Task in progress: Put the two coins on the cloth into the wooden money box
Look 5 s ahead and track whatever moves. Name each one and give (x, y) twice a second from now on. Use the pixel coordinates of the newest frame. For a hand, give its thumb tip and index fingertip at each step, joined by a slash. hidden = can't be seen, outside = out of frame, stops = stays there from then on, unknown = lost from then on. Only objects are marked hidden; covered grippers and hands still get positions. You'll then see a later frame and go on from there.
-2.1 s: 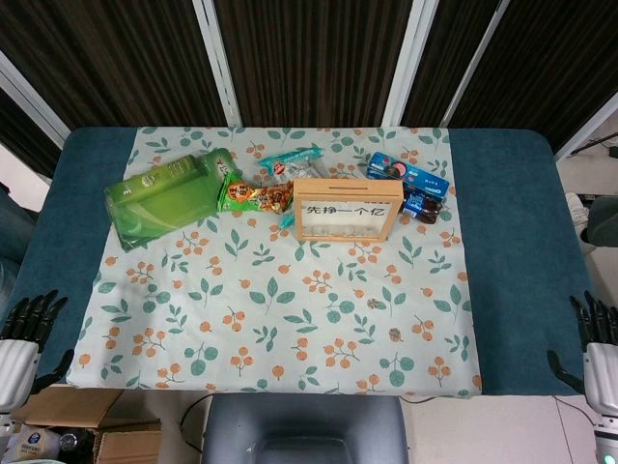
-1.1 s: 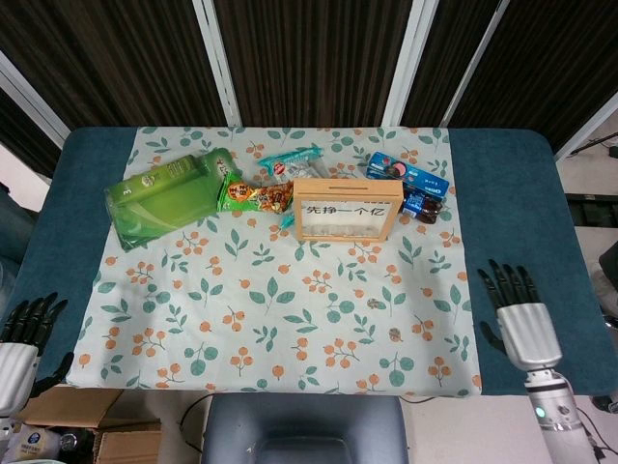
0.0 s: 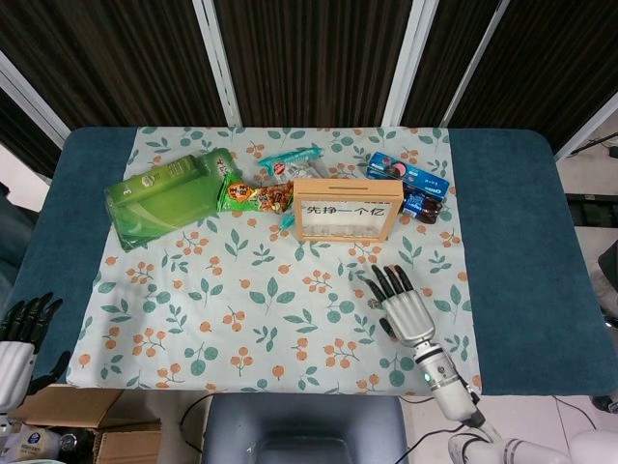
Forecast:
right robot hand: (381, 320)/(367, 280) (379, 320)/(370, 293) (378, 318)/(371, 302) (378, 316)/(371, 302) (377, 314)/(372, 302) (376, 313)/(373, 304) (376, 312)/(373, 304) (376, 312)/(372, 302) (375, 310)/(371, 301) (373, 308)/(371, 300) (373, 304)/(371, 297)

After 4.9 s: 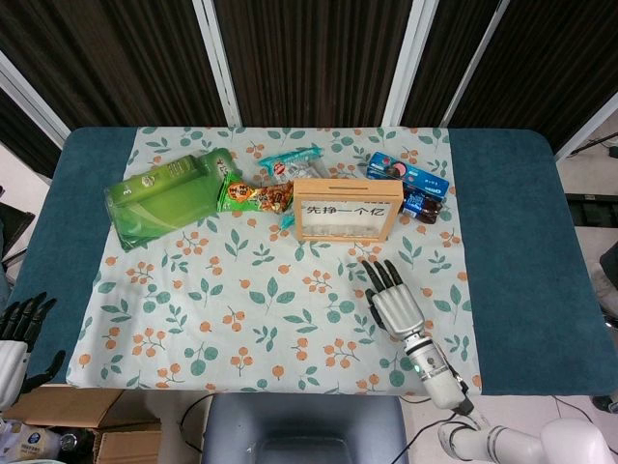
right robot hand: (372, 306)/(370, 300) (376, 293)/(375, 287) (383, 225)/(383, 218) (366, 184)/(365, 177) (351, 183)/(350, 175) (352, 185)/(351, 177) (361, 195)/(357, 139) (411, 304)/(396, 255) (422, 348)/(398, 301) (416, 350)/(392, 304) (409, 348)/(391, 310)

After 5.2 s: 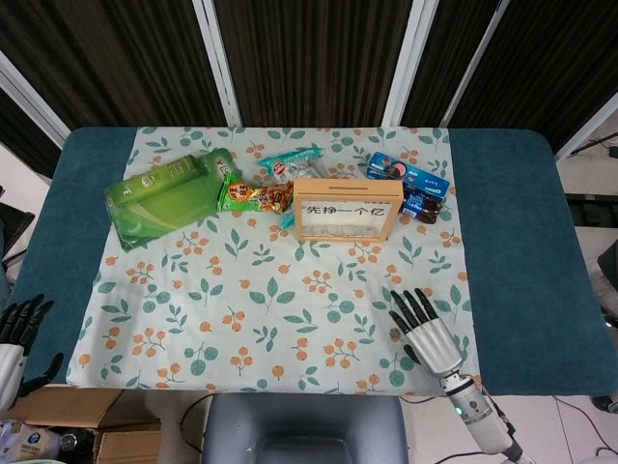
small metal coin: (395, 334) (395, 334) (395, 334) (395, 334) (395, 334) (395, 334) (396, 335) (396, 334) (395, 333) (395, 331) (396, 306)
right robot hand: (406, 347)/(390, 312) (403, 344)/(393, 320) (402, 342)/(394, 324) (401, 342)/(393, 327) (400, 341)/(393, 328) (400, 340)/(394, 329) (401, 340)/(396, 327) (398, 338)/(393, 326) (395, 335)/(391, 326) (393, 333)/(391, 325) (395, 308)/(394, 301)

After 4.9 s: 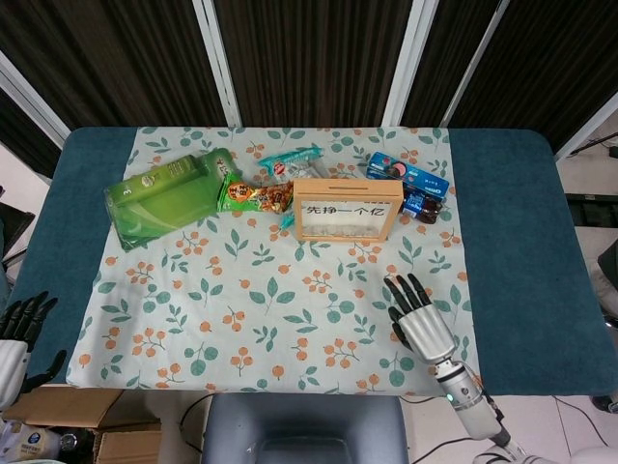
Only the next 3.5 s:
small metal coin: (396, 323) (399, 238) (372, 183) hidden hidden hidden hidden hidden
right robot hand: (394, 325)/(393, 318) (397, 241)/(399, 233) (370, 186)/(372, 178) (339, 182)/(338, 173) (346, 183)/(345, 174) (350, 186)/(348, 168) (381, 218)/(378, 158) (478, 318)/(484, 252)

